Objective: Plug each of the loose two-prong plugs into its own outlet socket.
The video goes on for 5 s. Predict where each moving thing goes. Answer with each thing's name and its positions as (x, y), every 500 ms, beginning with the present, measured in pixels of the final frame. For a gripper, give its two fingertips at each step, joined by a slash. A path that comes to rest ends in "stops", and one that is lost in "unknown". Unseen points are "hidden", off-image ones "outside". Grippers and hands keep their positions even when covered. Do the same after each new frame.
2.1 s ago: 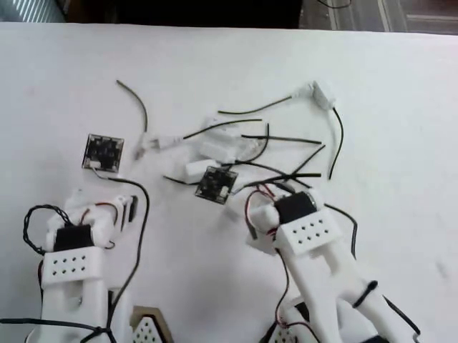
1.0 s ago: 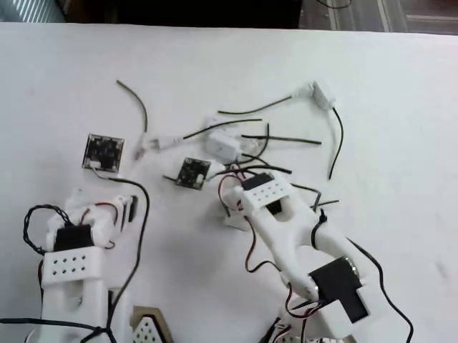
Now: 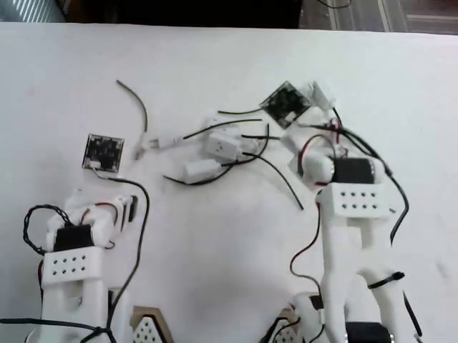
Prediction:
right gripper: (308, 159)/(323, 145) (318, 145)/(334, 134) (328, 131)/(346, 122) (339, 116)/(357, 111) (336, 111)/(359, 104) (301, 116)/(322, 108) (265, 146)/(284, 137) (229, 143)/(249, 143) (218, 129)/(236, 135) (224, 124)/(233, 128) (230, 116)/(235, 119)

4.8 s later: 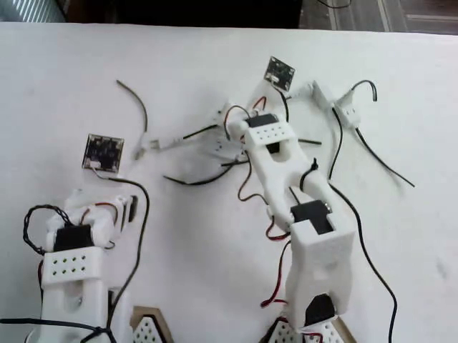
white two-prong plug with black cord: (172, 141) (190, 136) (208, 130) (243, 129) (291, 187) (291, 202) (278, 203) (275, 204) stops
right gripper: (227, 121)/(232, 124) (235, 109)/(240, 112) (243, 97)/(249, 100) (266, 92)/(272, 94) (297, 142)/(303, 141) (286, 161)/(293, 160) (265, 170)/(271, 168) (263, 195)/(276, 190) (259, 201)/(280, 192) (261, 206)/(282, 197) (266, 206)/(287, 199)

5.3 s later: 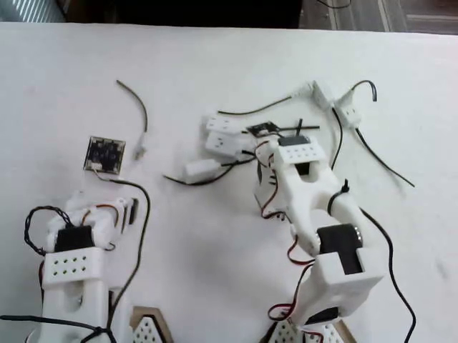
white two-prong plug with black cord: (275, 207) (275, 207) (275, 207) (275, 208) (276, 209) (277, 210) (275, 210) (272, 210) (268, 211) (258, 214) (253, 215)
right gripper: (266, 205)/(288, 199) (262, 204)/(284, 199) (259, 203)/(283, 198) (264, 204)/(286, 200) (267, 206)/(287, 202) (268, 207)/(287, 202) (267, 207)/(285, 202) (264, 208)/(283, 203) (260, 209)/(279, 203) (250, 212)/(269, 206) (246, 214)/(265, 207)

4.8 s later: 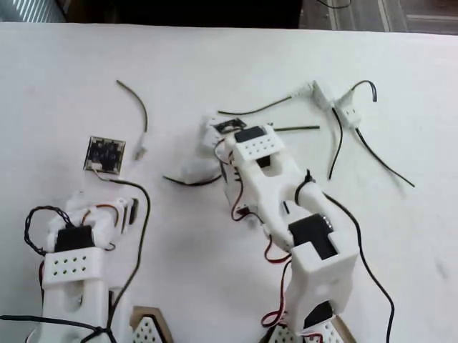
white two-prong plug with black cord: (253, 215) (253, 216) (250, 216) (249, 218) (263, 217) (271, 217) (269, 218) hidden hidden (270, 221) hidden
right gripper: (246, 215)/(265, 208) (246, 213)/(265, 206) (244, 214)/(263, 208) (243, 216)/(262, 210) (254, 216)/(274, 208) (261, 219)/(280, 207) (260, 223)/(280, 209) (259, 225)/(279, 211) (258, 226)/(279, 212) (260, 225)/(280, 212) (255, 225)/(276, 211)

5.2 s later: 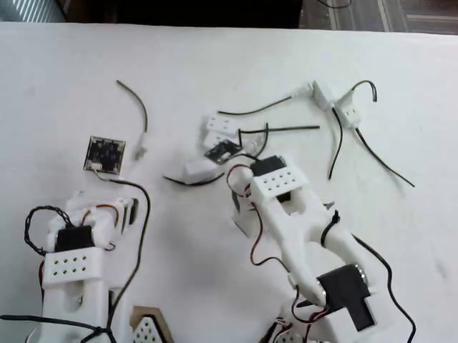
white two-prong plug with black cord: hidden (270, 222) (271, 224) (276, 226) (283, 227) (283, 227) (275, 231) (272, 234) (273, 238) stops
right gripper: (252, 225)/(273, 211) (261, 224)/(280, 213) (262, 226)/(280, 215) (267, 228)/(284, 218) (275, 228)/(290, 219) (275, 229)/(290, 220) (267, 233)/(282, 224) (264, 235)/(279, 227) (267, 241)/(281, 233) stops

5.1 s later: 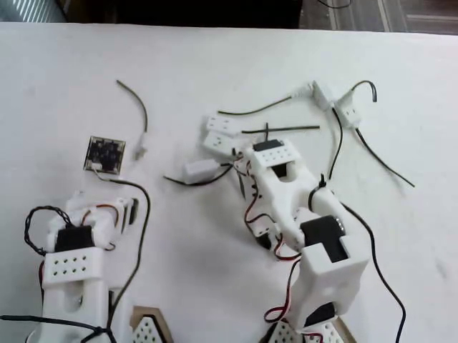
white outlet socket with black cord: (221, 145) (221, 145) (221, 145) (221, 145) (221, 146) (221, 146) (219, 136) (201, 130) (176, 128) (174, 131) (174, 131)
white outlet socket with black cord: (201, 170) (201, 170) (201, 170) (201, 170) (201, 170) (201, 170) (194, 155) hidden hidden hidden (213, 212)
white two-prong plug with black cord: hidden hidden (248, 149) (248, 149) (248, 149) (248, 149) (240, 139) (235, 134) (224, 140) (220, 144) (220, 144)
left gripper: (124, 205)/(115, 202) (122, 201)/(113, 198) (120, 197)/(111, 194) (159, 191)/(143, 174) (200, 182)/(184, 157) (204, 179)/(195, 159) (197, 163)/(189, 146) (174, 143)/(162, 127) (149, 144)/(135, 129) (194, 185)/(182, 170) (215, 220)/(204, 205)
right gripper: (268, 244)/(283, 236) (265, 221)/(281, 215) (263, 199)/(278, 194) (284, 186)/(300, 189) (297, 178)/(312, 183) (299, 176)/(315, 182) (304, 175)/(319, 182) (308, 175)/(323, 183) (310, 175)/(325, 183) (315, 176)/(330, 184) (315, 176)/(330, 184)

